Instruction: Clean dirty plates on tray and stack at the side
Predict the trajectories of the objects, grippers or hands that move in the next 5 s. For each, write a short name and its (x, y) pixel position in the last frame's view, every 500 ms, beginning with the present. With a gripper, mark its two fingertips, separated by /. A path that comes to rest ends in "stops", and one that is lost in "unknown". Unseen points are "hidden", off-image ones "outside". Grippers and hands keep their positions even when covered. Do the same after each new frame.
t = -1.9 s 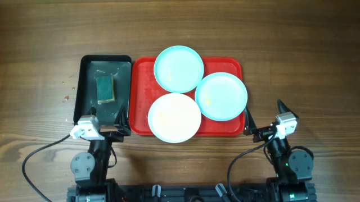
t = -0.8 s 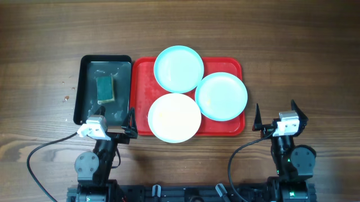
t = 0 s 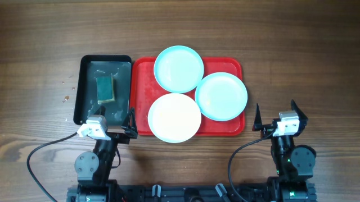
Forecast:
robot's left gripper: (105, 106)/(132, 108) (105, 106)/(132, 108) (108, 106)/(128, 104) (98, 100)/(122, 98) (101, 77)/(129, 66) (97, 78)/(121, 69) (99, 80)/(120, 73) stops
robot's right gripper: (258, 104)/(291, 101) (258, 104)/(291, 101) (236, 116)/(264, 99) (244, 109)/(275, 90) (239, 37)/(261, 40) (203, 56)/(210, 56) (203, 62)/(207, 62) (203, 64)/(205, 64) (200, 66)/(202, 66) (199, 65)/(202, 65) (201, 62)/(203, 62)

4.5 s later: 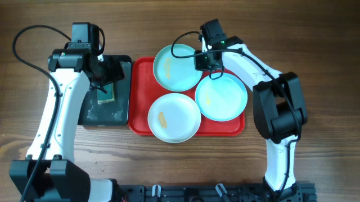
robot's left gripper: (99, 80)/(121, 73) (99, 80)/(121, 73) (99, 80)/(121, 73) (99, 80)/(121, 73) (99, 80)/(121, 73) (99, 80)/(121, 73) (98, 80)/(119, 72) (88, 80)/(116, 74) (88, 87)/(108, 82) (99, 89)/(114, 88) (100, 88)/(114, 87)

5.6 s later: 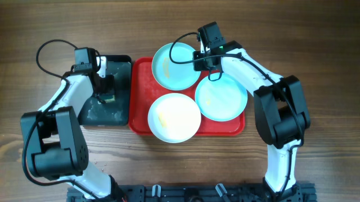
mint green plate: (177, 66) (177, 66) (177, 66) (177, 66) (176, 66) (173, 67) (170, 68) (167, 69) (165, 70) stops
green and yellow sponge: (106, 90) (101, 82) (92, 64) (94, 66) (92, 43) (143, 49) (155, 60) (153, 63) (152, 66) (155, 70) (162, 71)
robot's left gripper: (101, 88)/(114, 87) (102, 79)/(102, 79) (91, 64)/(91, 64) (93, 67)/(93, 67) (98, 54)/(98, 54) (152, 44)/(153, 44) (158, 59)/(158, 59) (154, 58)/(154, 58) (153, 60)/(153, 60) (155, 66)/(156, 66) (168, 68)/(168, 68)
robot's right gripper: (200, 63)/(200, 63) (200, 62)/(200, 62) (200, 62)/(200, 62) (200, 62)/(200, 62) (200, 62)/(200, 62) (197, 63)/(197, 63) (193, 64)/(194, 64) (190, 69)/(190, 69) stops

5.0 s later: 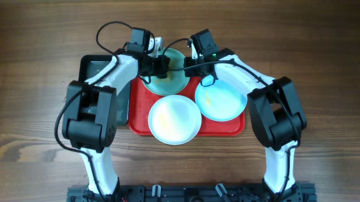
mint green plate: (165, 72) (164, 73) (163, 75) (163, 75) (163, 75) (163, 75) (163, 75) (160, 67) (144, 54) (112, 39) (94, 32)
green and yellow sponge: (162, 71) (157, 75) (152, 80) (137, 79) (122, 78) (112, 86) (105, 96) (103, 100) (102, 97) stops
robot's left gripper: (168, 68)/(168, 68) (154, 70)/(154, 70) (154, 78)/(155, 78) (170, 74)/(170, 74) (130, 61)/(130, 61) (101, 85)/(101, 85) (101, 93)/(102, 93) (102, 97)/(103, 97) (98, 92)/(99, 92) stops
robot's right gripper: (188, 69)/(188, 69) (186, 70)/(186, 70) (185, 70)/(186, 70) (187, 69)/(187, 69) (186, 70)/(186, 70) (183, 69)/(189, 69) (183, 69)/(188, 68) (183, 61)/(183, 61) (169, 43)/(169, 43) (128, 32)/(128, 32) (114, 19)/(114, 19)

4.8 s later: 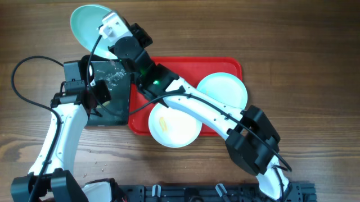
mint green plate: (97, 32) (91, 31) (90, 31) (91, 33) (92, 35) (105, 43) (147, 44) (213, 49) (256, 60) (273, 69) (269, 72)
robot's right gripper: (122, 19)/(122, 19) (112, 18)/(113, 18) (112, 17)/(112, 17) (112, 18)/(112, 18) (112, 18)/(112, 18) (118, 23)/(118, 23) (158, 39)/(159, 39) (244, 45)/(244, 45) (285, 63)/(285, 63) (300, 77)/(300, 77) (287, 73)/(298, 78)

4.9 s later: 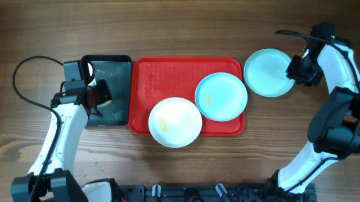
white plate: (175, 122) (175, 122) (175, 122) (175, 122) (175, 122) (171, 112) (167, 101) (163, 90) stops
robot's right gripper: (291, 79)/(299, 83) (224, 49)/(236, 53) (194, 99)/(205, 97) (197, 124)/(203, 123) (199, 127)/(205, 126) (187, 109)/(187, 109) (187, 92)/(187, 92) (185, 71)/(195, 71) (185, 82)/(191, 81) (185, 84)/(188, 84) (189, 86)/(189, 86)

